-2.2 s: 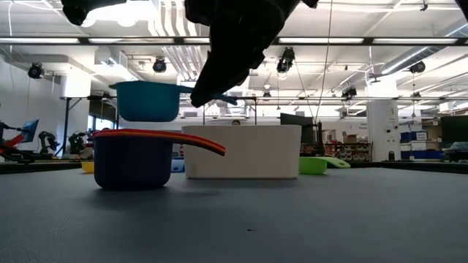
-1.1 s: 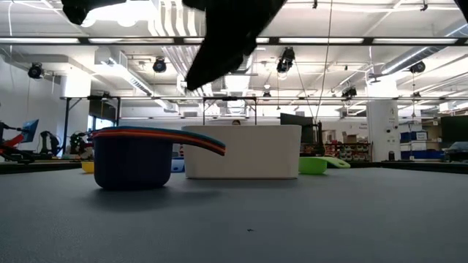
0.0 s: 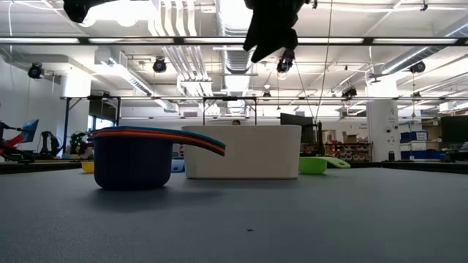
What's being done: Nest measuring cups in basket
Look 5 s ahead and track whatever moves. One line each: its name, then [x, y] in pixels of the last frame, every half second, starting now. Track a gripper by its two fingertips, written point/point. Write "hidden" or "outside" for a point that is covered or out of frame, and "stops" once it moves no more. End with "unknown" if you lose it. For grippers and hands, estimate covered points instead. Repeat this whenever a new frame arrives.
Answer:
green measuring cup: [318, 164] [318, 164] [318, 164] [318, 164] [318, 164] [317, 164] [314, 159] [309, 143] [297, 98] [257, 69] [206, 51]
robot's right gripper: [245, 51]/[252, 61] [269, 40]/[274, 51] [296, 68]/[303, 77] [338, 126]/[350, 128] [325, 157]/[345, 155] [321, 167]/[340, 164] [323, 166]/[333, 164] [318, 146]/[328, 146] [311, 100]/[320, 102] [271, 66]/[277, 72] [225, 50]/[228, 59]

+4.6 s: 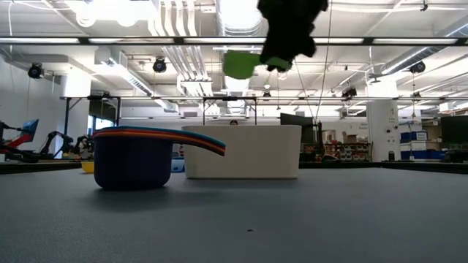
green measuring cup: [248, 64] [196, 48] [167, 66] [150, 101] [148, 110] [146, 140] stops
robot's left gripper: outside outside outside outside outside outside outside outside outside [198, 14]/[198, 14] [195, 74]/[195, 74]
robot's right gripper: [261, 64]/[267, 70] [219, 50]/[222, 59] [198, 70]/[199, 78] [187, 105]/[188, 110] [186, 114]/[188, 118] [185, 112]/[187, 118] [193, 94]/[192, 101] [246, 45]/[242, 55] [263, 16]/[258, 28] [282, 0]/[275, 13] [287, 6]/[279, 18]

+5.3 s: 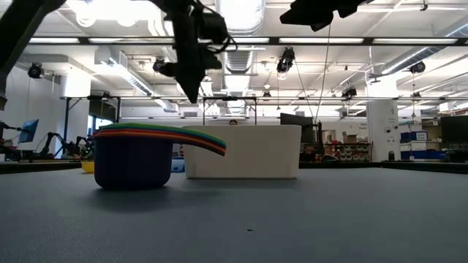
blue measuring cup: [175, 165] [175, 165] [175, 165] [175, 165] [175, 165] [175, 165] [173, 163] [172, 159] [188, 127] [201, 68] [171, 56]
robot's left gripper: [193, 99]/[193, 99] [194, 121]/[194, 121] [190, 140]/[190, 140] [188, 143]/[191, 143] [187, 148]/[198, 149] [186, 151]/[194, 153] [184, 158]/[189, 159] [189, 157]/[189, 157] [201, 117]/[201, 117] [214, 54]/[214, 54] [174, 28]/[173, 28]
robot's right gripper: [289, 9]/[280, 20] [293, 17]/[284, 28] [294, 18]/[285, 29] [294, 18]/[285, 29] [294, 18]/[285, 30] [294, 18]/[285, 30] [294, 18]/[285, 30] [294, 19]/[285, 30] [294, 19]/[285, 30] [296, 22]/[287, 33] [296, 23]/[287, 33]

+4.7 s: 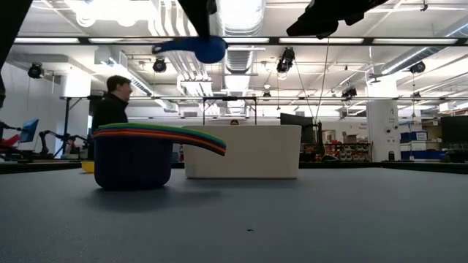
blue measuring cup: [200, 48] [152, 61] [140, 71] [128, 81] [128, 92] [137, 103] [133, 109] [131, 109] [132, 109] [132, 113] [135, 131]
robot's left gripper: [204, 35]/[204, 35] [147, 42]/[146, 42] [115, 51]/[115, 51] [79, 66]/[79, 66] [130, 68]/[130, 68] [123, 84]/[123, 84] [113, 91]/[112, 91] [115, 91]/[113, 92] [117, 92]/[115, 92] [118, 91]/[115, 91] [116, 91]/[108, 92]

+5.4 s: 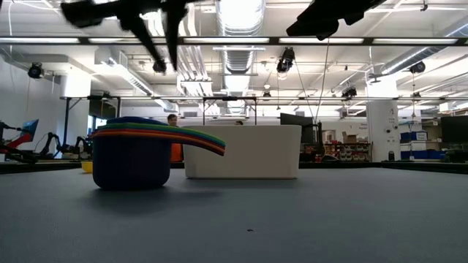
robot's left gripper: [171, 64]/[165, 66] [166, 52]/[163, 53] [135, 80]/[133, 80] [118, 116]/[118, 116] [123, 127]/[123, 127] [123, 134]/[123, 134] [130, 136]/[130, 136] [137, 135]/[137, 135] [151, 131]/[151, 131] [161, 126]/[161, 126] [171, 119]/[171, 119]
robot's right gripper: [295, 22]/[287, 33] [292, 19]/[284, 31] [287, 91]/[284, 93] [263, 124]/[263, 124] [253, 132]/[253, 132] [253, 139]/[253, 139] [240, 152]/[240, 152] [230, 152]/[230, 152] stops

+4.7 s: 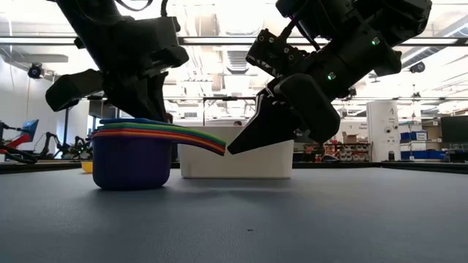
robot's left gripper: [166, 124]/[166, 124] [176, 110]/[176, 110] [187, 110]/[187, 110] [190, 110]/[190, 110] [189, 119]/[189, 119] [189, 120]/[189, 120] [194, 112]/[194, 112] [194, 117]/[194, 117] [191, 129]/[191, 129] stops

